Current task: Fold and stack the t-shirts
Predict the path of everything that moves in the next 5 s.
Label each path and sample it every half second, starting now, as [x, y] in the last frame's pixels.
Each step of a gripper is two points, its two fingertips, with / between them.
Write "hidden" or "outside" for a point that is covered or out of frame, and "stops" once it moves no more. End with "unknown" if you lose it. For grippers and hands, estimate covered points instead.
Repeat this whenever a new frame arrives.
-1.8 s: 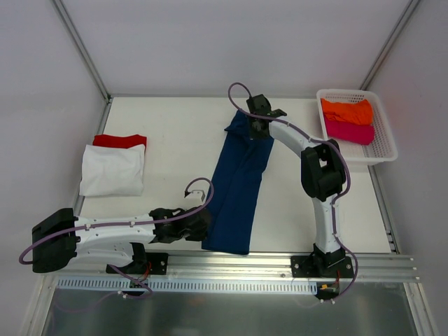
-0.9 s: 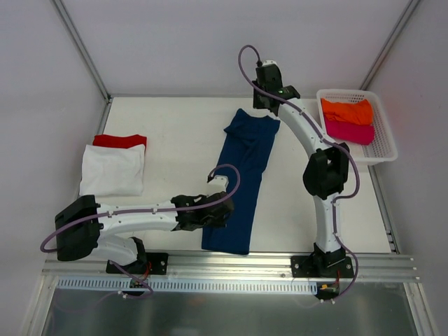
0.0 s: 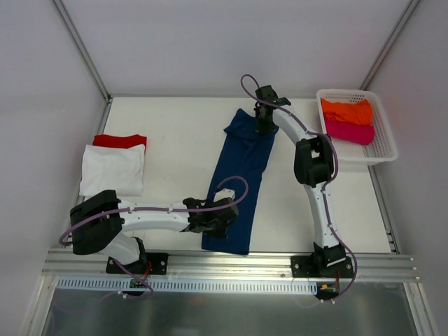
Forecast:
robot's left gripper: [224, 234]/[225, 235] [230, 241]/[231, 242] [241, 246]/[242, 246] [231, 192]/[247, 198] [183, 144]/[210, 145] [190, 160]/[210, 162] [186, 171]/[206, 173] [185, 177]/[203, 180] [185, 183]/[203, 185] [185, 188]/[203, 189] [186, 193]/[203, 194]
robot's right gripper: [262, 134]/[262, 134] [258, 134]/[258, 134] [252, 132]/[252, 132] [252, 117]/[259, 117] [261, 83]/[274, 81] [232, 137]/[242, 136] [221, 129]/[232, 127] [215, 140]/[226, 138] [224, 139]/[225, 139] [226, 135]/[226, 135] [222, 127]/[230, 125]

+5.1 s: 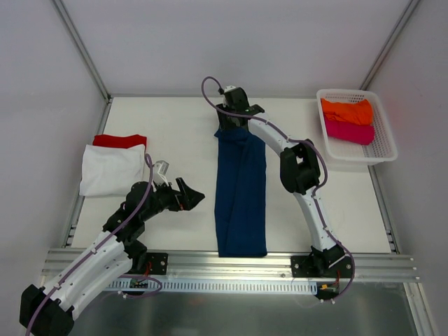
robot's left gripper: [186, 193]/[203, 194] [187, 194]/[204, 194] [187, 195]/[204, 195] [187, 196]/[204, 196] [187, 196]/[204, 196] [187, 197]/[204, 197] [187, 200]/[204, 200] [189, 204]/[205, 203] [194, 198]/[211, 196] [207, 177]/[224, 176] [199, 221]/[216, 223]
robot's right gripper: [221, 127]/[230, 125] [218, 131]/[229, 128] [219, 135]/[230, 132] [219, 140]/[230, 137] [225, 139]/[225, 139] [231, 134]/[231, 134] [245, 121]/[245, 121] [252, 120]/[253, 119] [255, 123]/[269, 121] [259, 150]/[278, 147] [264, 228]/[280, 227]

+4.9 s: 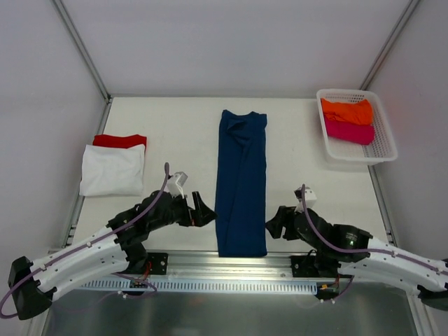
navy blue t-shirt: [242, 184] [242, 184] [242, 184] [242, 184] [242, 184] [242, 184] [242, 180] [243, 169] [242, 167] [241, 163] [241, 158]
robot's left gripper: [199, 212]/[217, 214] [203, 253]/[222, 256] [210, 246]/[224, 247] [213, 248]/[228, 248] [218, 248]/[233, 248] [224, 253]/[225, 253] [226, 249]/[227, 249] [222, 209]/[223, 209] [224, 206]/[225, 207] [219, 188]/[220, 188] [223, 166]/[224, 166]
robot's right gripper: [266, 224]/[282, 222] [252, 247]/[272, 244] [255, 245]/[275, 245] [254, 247]/[274, 248] [250, 249]/[270, 250] [258, 249]/[261, 249] [262, 243]/[262, 243] [276, 215]/[276, 215] [266, 211]/[266, 211] [258, 189]/[259, 189] [257, 171]/[257, 171]

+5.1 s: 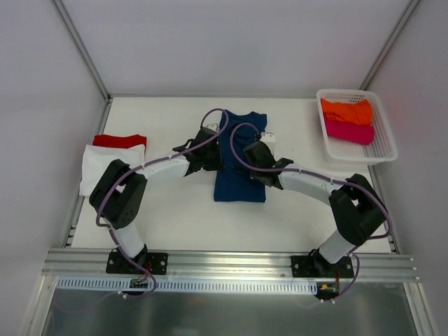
robot's left gripper: [223, 166]/[224, 166] [221, 165]/[222, 165] [220, 159]/[224, 159] [206, 137]/[229, 136] [214, 155]/[215, 155] [217, 166]/[218, 166] [214, 171]/[215, 171] [215, 181]/[217, 181] [200, 204]/[219, 203] [210, 198]/[227, 199] [215, 195]/[231, 196]
robot's right gripper: [257, 170]/[257, 170] [260, 159]/[260, 159] [259, 158]/[260, 158] [258, 131]/[270, 131] [262, 150]/[262, 150] [240, 161]/[240, 161] [231, 152]/[231, 152] [245, 157]/[247, 157] [253, 200]/[274, 199] [259, 207]/[280, 210] [256, 201]/[275, 206]

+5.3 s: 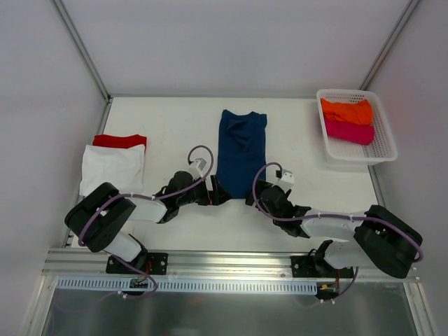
navy blue t-shirt: [241, 156] [241, 156] [241, 156] [241, 156] [241, 156] [242, 157] [238, 168] [237, 171] [237, 161] [237, 153] [238, 141]
robot's left gripper: [215, 195]/[231, 196] [216, 194]/[227, 195] [217, 193]/[229, 193] [218, 193]/[229, 193] [220, 193]/[227, 193] [222, 195]/[223, 195] [215, 207]/[216, 207] [212, 207]/[213, 207] [220, 182]/[221, 182] [217, 154]/[218, 154] [223, 131]/[224, 131]
robot's right gripper: [247, 193]/[265, 199] [242, 192]/[261, 197] [251, 200]/[271, 204] [247, 195]/[268, 200] [251, 196]/[265, 199] [258, 198]/[258, 198] [258, 211]/[258, 211] [255, 210]/[255, 210] [261, 188]/[261, 188] [258, 156]/[258, 156] [260, 134]/[260, 134]

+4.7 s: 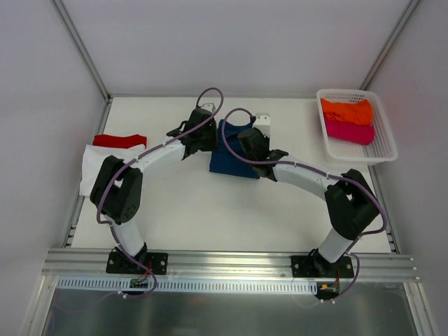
navy blue t-shirt: [237, 150] [238, 136] [239, 121] [240, 113] [240, 113] [240, 113] [242, 119] [245, 142] [240, 180] [234, 202] [231, 212]
robot's left gripper: [219, 145]/[220, 145] [223, 126]/[224, 126] [228, 105]/[228, 105] [210, 99]/[229, 95] [219, 94]/[231, 92] [228, 96]/[229, 95] [235, 129]/[236, 129] [234, 157]/[234, 157] [227, 199]/[228, 199] [218, 235]/[219, 235] [197, 206]/[223, 208]
robot's right gripper: [258, 146]/[258, 146] [260, 130]/[261, 130] [262, 111]/[262, 111] [256, 92]/[277, 94] [257, 97]/[270, 97] [251, 98]/[251, 98] [243, 128]/[244, 128] [243, 157]/[243, 157] [240, 198]/[240, 198] [239, 236]/[239, 236] [227, 214]/[253, 214]

